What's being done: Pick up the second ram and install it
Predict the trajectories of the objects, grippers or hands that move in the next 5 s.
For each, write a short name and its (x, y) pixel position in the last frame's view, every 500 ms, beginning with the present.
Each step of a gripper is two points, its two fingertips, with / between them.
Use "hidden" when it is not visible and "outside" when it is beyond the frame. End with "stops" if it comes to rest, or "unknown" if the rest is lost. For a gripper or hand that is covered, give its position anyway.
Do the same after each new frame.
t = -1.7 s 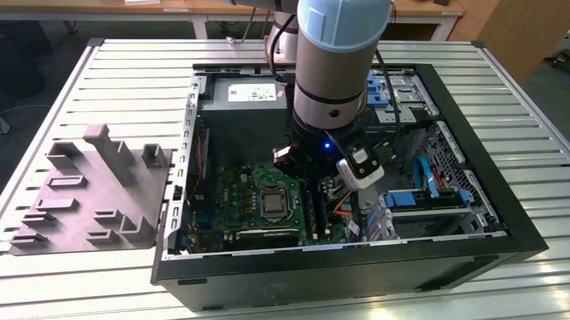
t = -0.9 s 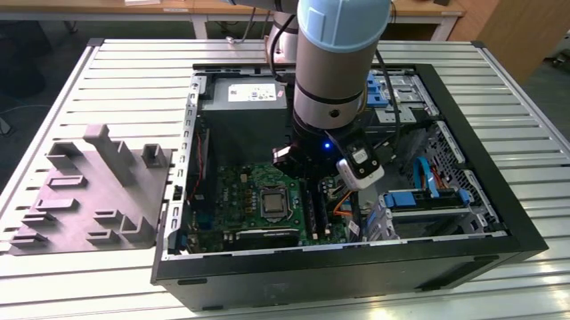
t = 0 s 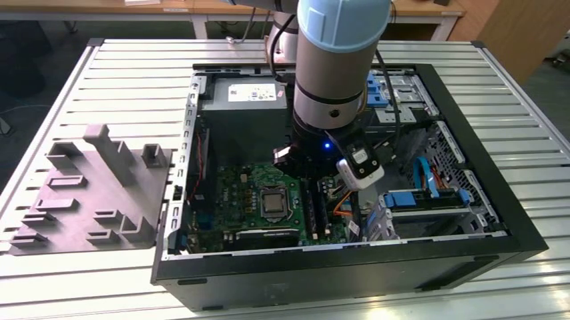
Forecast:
gripper: (313, 190)/(313, 190) (313, 190)/(313, 190) (313, 189)/(313, 189) (312, 189)/(312, 189) (312, 189)/(312, 189) (312, 189)/(312, 189) (312, 186)/(311, 186) (311, 181)/(311, 181) (310, 175)/(310, 175) stops

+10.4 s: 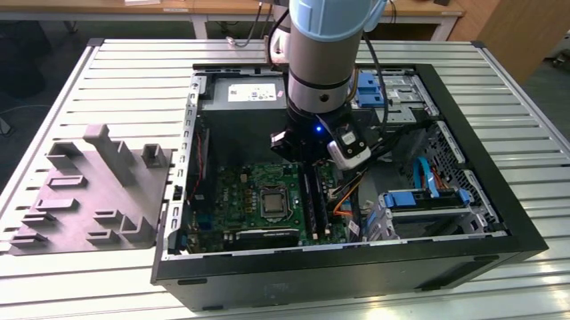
gripper: (308, 174)/(308, 174) (308, 174)/(308, 174) (308, 171)/(308, 171) (309, 169)/(309, 169) (309, 173)/(309, 173) (310, 180)/(310, 180) (311, 188)/(311, 188) (312, 196)/(312, 196) (313, 204)/(313, 204) (314, 210)/(314, 210) (315, 213)/(315, 213)

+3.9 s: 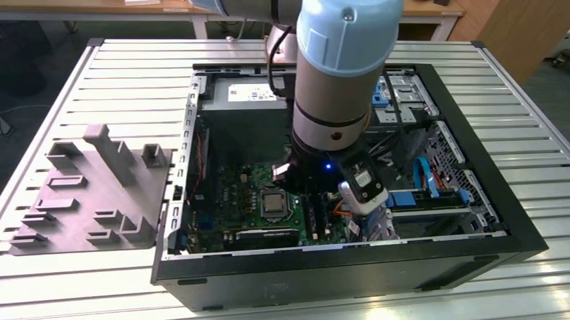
gripper: (313, 203)/(313, 203) (314, 209)/(314, 209) (315, 213)/(315, 213) (315, 215)/(315, 215) stops

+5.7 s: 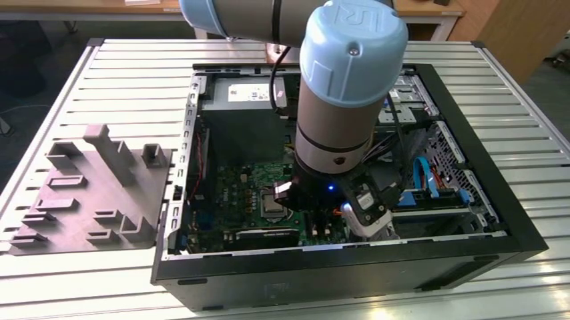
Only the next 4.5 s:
gripper: (315, 219)/(315, 219) (316, 216)/(316, 216) (317, 212)/(317, 212) (317, 212)/(317, 212) (316, 207)/(316, 207) (315, 198)/(315, 198) (313, 189)/(313, 189) (313, 185)/(313, 185) stops

